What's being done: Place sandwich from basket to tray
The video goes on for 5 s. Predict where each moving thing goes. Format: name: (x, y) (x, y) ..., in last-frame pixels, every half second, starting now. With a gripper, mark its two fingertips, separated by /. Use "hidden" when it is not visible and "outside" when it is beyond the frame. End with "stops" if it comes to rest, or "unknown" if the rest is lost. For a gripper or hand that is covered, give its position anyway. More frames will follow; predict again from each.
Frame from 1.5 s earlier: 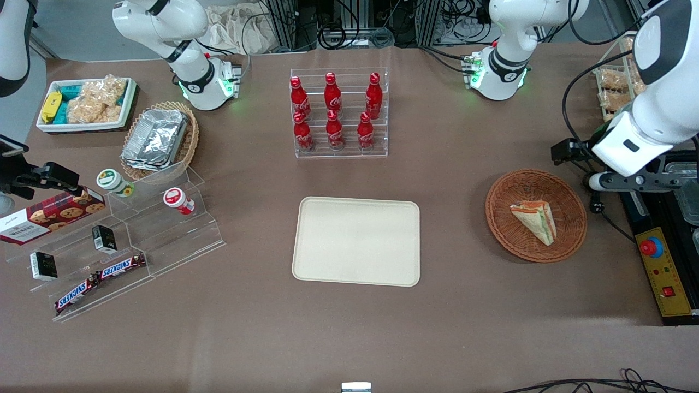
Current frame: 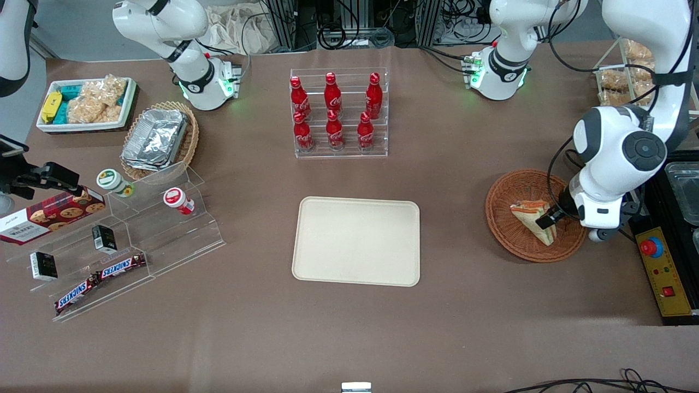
wrapped triangular sandwich: (536, 221) (536, 221) (536, 221) (536, 222) (535, 222) (544, 222) (535, 229) (499, 239) hidden hidden hidden
robot gripper: (541, 227)/(537, 221) (541, 229)/(537, 222) (541, 230)/(538, 223) (538, 227)/(539, 221) (535, 225)/(540, 218) (543, 224)/(552, 217) (532, 225)/(545, 220) (466, 233)/(483, 232) (410, 246)/(425, 246) (400, 249)/(412, 247) (413, 245)/(420, 239)

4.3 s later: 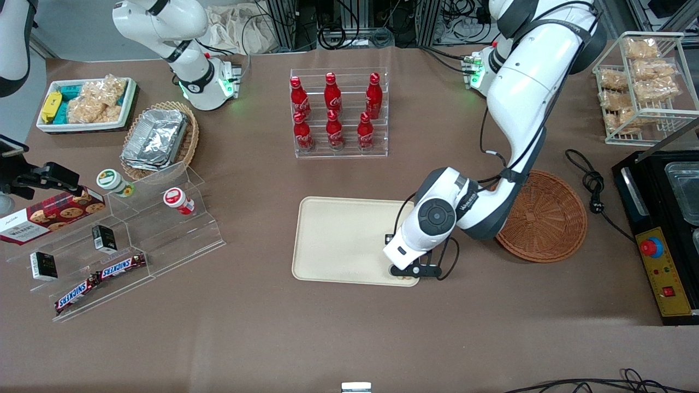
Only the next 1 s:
robot gripper: (395, 250)/(410, 250) (408, 246)/(417, 242) (421, 242)/(425, 234)

